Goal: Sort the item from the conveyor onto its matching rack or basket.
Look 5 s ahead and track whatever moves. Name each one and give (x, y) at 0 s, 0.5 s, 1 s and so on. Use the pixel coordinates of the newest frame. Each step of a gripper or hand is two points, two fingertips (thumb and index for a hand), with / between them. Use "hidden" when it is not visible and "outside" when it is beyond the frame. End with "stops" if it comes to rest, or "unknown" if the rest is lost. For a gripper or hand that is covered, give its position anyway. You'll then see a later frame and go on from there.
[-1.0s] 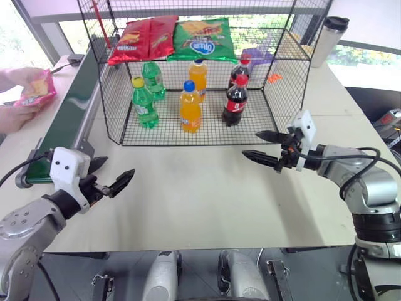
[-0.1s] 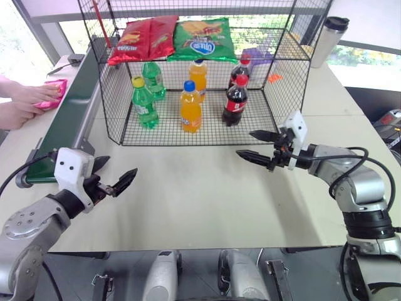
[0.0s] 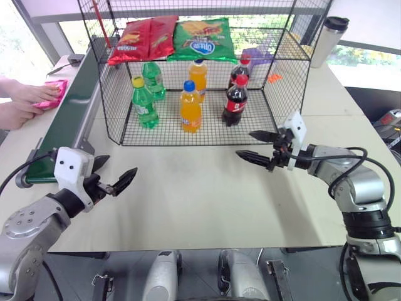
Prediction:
pink chip bag: (48, 95) (64, 72) (84, 45) (80, 67) (77, 87) (64, 111) (58, 132) (54, 129) (34, 114) (47, 105) (138, 63)
left gripper: (110, 156)/(137, 167) (111, 154)/(139, 166) (113, 154)/(140, 166) (61, 143)/(90, 151) (7, 132)/(40, 139) (33, 136)/(42, 149) (39, 131)/(48, 147) (44, 133)/(47, 138) (23, 119)/(26, 124) outside (91, 61)/(95, 64)
right gripper: (249, 134)/(235, 152) (248, 131)/(233, 150) (246, 130)/(232, 148) (237, 116)/(224, 133) (209, 102)/(195, 122) (200, 104)/(189, 128) (203, 105)/(191, 129) (206, 105)/(193, 128) (214, 100)/(200, 122) (235, 82)/(224, 95) (234, 83)/(229, 100)
hand on the left: (46, 98)/(59, 93) (49, 67)/(62, 59) (73, 33)/(76, 29) outside outside outside outside outside outside outside outside
hand on the right: (34, 105)/(44, 112) (48, 84)/(58, 91) (68, 60)/(76, 65) (34, 88)/(42, 94) (15, 105)/(23, 112) (13, 108)/(19, 112) (13, 108)/(19, 112) (12, 108)/(19, 112) (11, 107)/(18, 112) outside outside

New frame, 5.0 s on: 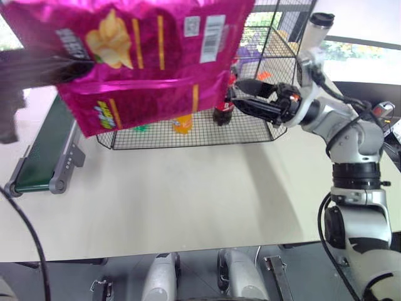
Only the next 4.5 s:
pink chip bag: (138, 63) (167, 82) (180, 95) (226, 78) (258, 41) (259, 11) (253, 23) (247, 35) (258, 14) (237, 34)
left gripper: (91, 61)/(95, 64) (123, 80)/(127, 83) (138, 88)/(141, 91) (113, 78)/(127, 105) (117, 83)/(135, 106) (132, 86)/(153, 107) (133, 86)/(154, 105) (133, 86)/(155, 104) (131, 90)/(153, 108) (130, 90)/(153, 108)
right gripper: (234, 83)/(229, 100) (226, 86)/(221, 99) (213, 99)/(209, 103) (247, 86)/(243, 88) (277, 47)/(274, 47) (279, 10)/(275, 8) (268, 26)/(265, 23) (257, 41)/(254, 38) (267, 21)/(271, 17) (249, 36)/(246, 50)

